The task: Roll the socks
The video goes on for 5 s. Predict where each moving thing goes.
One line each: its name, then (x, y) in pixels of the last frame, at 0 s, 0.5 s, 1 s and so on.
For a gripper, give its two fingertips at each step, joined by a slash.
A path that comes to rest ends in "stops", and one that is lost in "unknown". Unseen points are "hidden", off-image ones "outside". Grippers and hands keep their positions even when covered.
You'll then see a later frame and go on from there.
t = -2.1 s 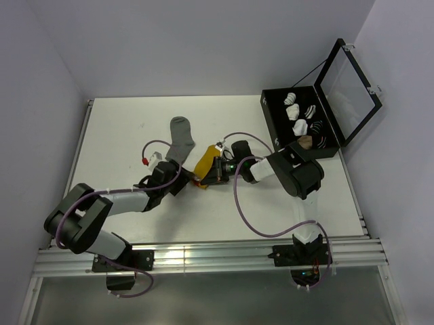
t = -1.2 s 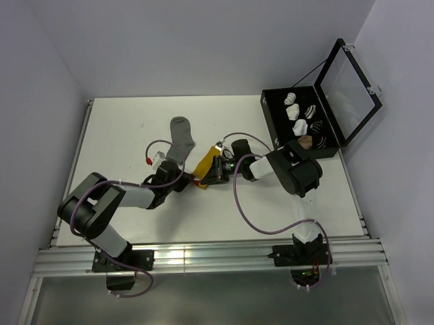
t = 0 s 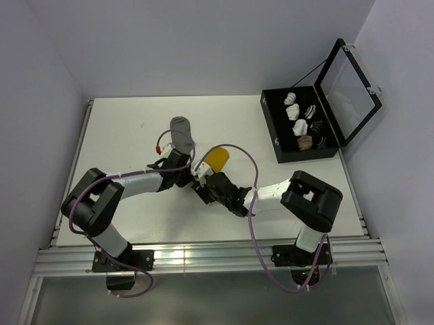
robot's left gripper: (193, 178)/(194, 178) (194, 178)/(194, 178) (187, 182)/(191, 179) (178, 188)/(188, 179) (181, 185)/(190, 175) (185, 183)/(192, 174) (188, 180)/(190, 178) stops
robot's right gripper: (199, 190)/(207, 182) (198, 189)/(204, 183) (197, 188)/(197, 188) (197, 185)/(197, 185) (199, 186)/(199, 186) (198, 185)/(198, 185) (198, 185)/(199, 185) (202, 179)/(209, 178) (196, 186)/(204, 179) (195, 188)/(202, 179) (196, 185)/(198, 182)

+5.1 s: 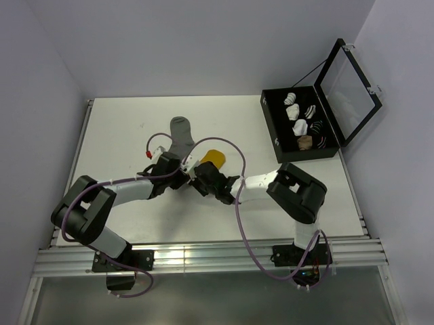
yellow sock: (207, 169) (202, 172) (201, 173) (201, 173) (202, 173) (203, 173) (204, 173) (204, 173) (202, 173) (197, 177) (191, 182)
robot's left gripper: (189, 178)/(189, 178) (176, 184)/(186, 174) (178, 188)/(187, 178) (183, 185)/(191, 177) (187, 183)/(189, 180) (188, 182)/(190, 180) (189, 183)/(191, 181) (190, 183)/(192, 181) (189, 182)/(191, 180) (176, 186)/(186, 177) (171, 192)/(180, 182)
robot's right gripper: (197, 184)/(197, 184) (196, 188)/(196, 187) (196, 188)/(197, 188) (197, 187)/(198, 187) (198, 186)/(199, 186) (201, 178)/(208, 175) (197, 190)/(204, 182) (195, 192)/(201, 184) (198, 186)/(198, 185) (192, 188)/(193, 187) (188, 193)/(189, 193)

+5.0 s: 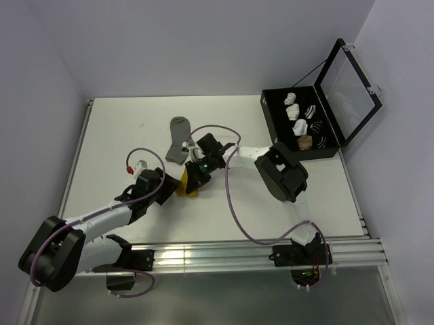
yellow sock: (191, 182) (191, 183) (197, 183) (202, 181) (205, 179) stops
robot's left gripper: (171, 192)/(180, 182) (177, 191)/(183, 182) (185, 185)/(186, 185) (190, 181)/(190, 181) (191, 182)/(191, 182) (191, 182)/(191, 182) (181, 185)/(192, 176) (182, 186)/(192, 178) (186, 186)/(196, 179) (193, 181)/(195, 179) (195, 180)/(195, 180)
robot's right gripper: (188, 193)/(189, 193) (189, 194)/(190, 194) (192, 193)/(196, 193) (197, 194)/(206, 186) (192, 194)/(201, 184) (197, 191)/(198, 190) (198, 189)/(198, 189) (199, 186)/(199, 186) (200, 185)/(200, 185) (202, 184)/(203, 184) (206, 187)/(217, 180)

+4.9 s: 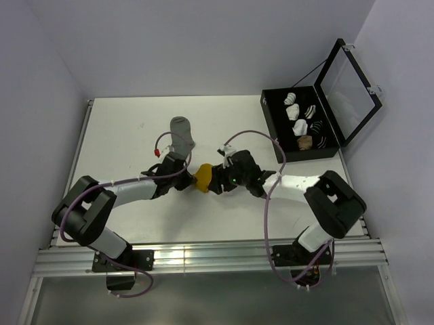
robot's left gripper: (195, 180)/(195, 180) (195, 180)/(195, 180) (195, 180)/(196, 180) (188, 185)/(197, 178) (181, 183)/(193, 174) (183, 186)/(194, 177) (186, 184)/(191, 179) (191, 181)/(195, 178) stops
robot's right gripper: (208, 187)/(219, 182) (198, 191)/(209, 179) (200, 193)/(206, 185) (203, 188)/(203, 188) (198, 186)/(198, 186) (200, 187)/(200, 187) (200, 187)/(200, 187) (202, 187)/(209, 183) (195, 188)/(204, 178) stops

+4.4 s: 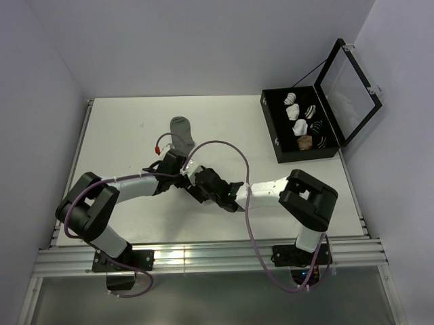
robot's left gripper: (193, 180)/(196, 178) (192, 179)/(195, 177) (187, 181)/(193, 176) (178, 186)/(189, 177) (179, 187)/(189, 177) (185, 184)/(188, 181) (190, 182)/(192, 180) (191, 181)/(194, 179) (191, 181)/(194, 179) (181, 184)/(192, 177) (180, 186)/(190, 177)
robot's right gripper: (194, 191)/(202, 181) (194, 189)/(202, 180) (197, 182)/(197, 182) (197, 182)/(197, 182) (198, 187)/(198, 187) (199, 188)/(199, 188) (203, 189)/(210, 184) (197, 193)/(205, 182) (202, 188)/(202, 188) (202, 184)/(202, 184) (199, 184)/(199, 184)

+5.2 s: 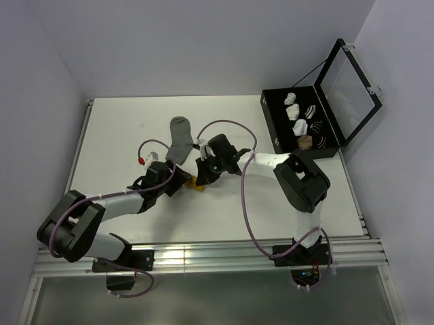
yellow sock: (195, 183) (195, 183) (196, 182) (198, 182) (199, 183) (199, 183) hidden hidden hidden (235, 150) (279, 118)
robot's left gripper: (181, 184)/(190, 175) (183, 182)/(191, 173) (184, 180)/(191, 172) (188, 177)/(191, 174) (191, 177)/(194, 175) (192, 177)/(195, 175) (193, 177)/(196, 175) (193, 177)/(196, 175) (175, 174)/(187, 165) (126, 145)/(143, 128) (97, 144)/(118, 127)
robot's right gripper: (198, 184)/(198, 184) (197, 185)/(197, 185) (198, 184)/(198, 184) (199, 182)/(201, 182) (207, 181)/(217, 175) (197, 188)/(207, 176) (196, 192)/(205, 181) (199, 186)/(202, 182) (203, 187)/(207, 183) (234, 157)/(239, 155) (284, 125)/(289, 126)

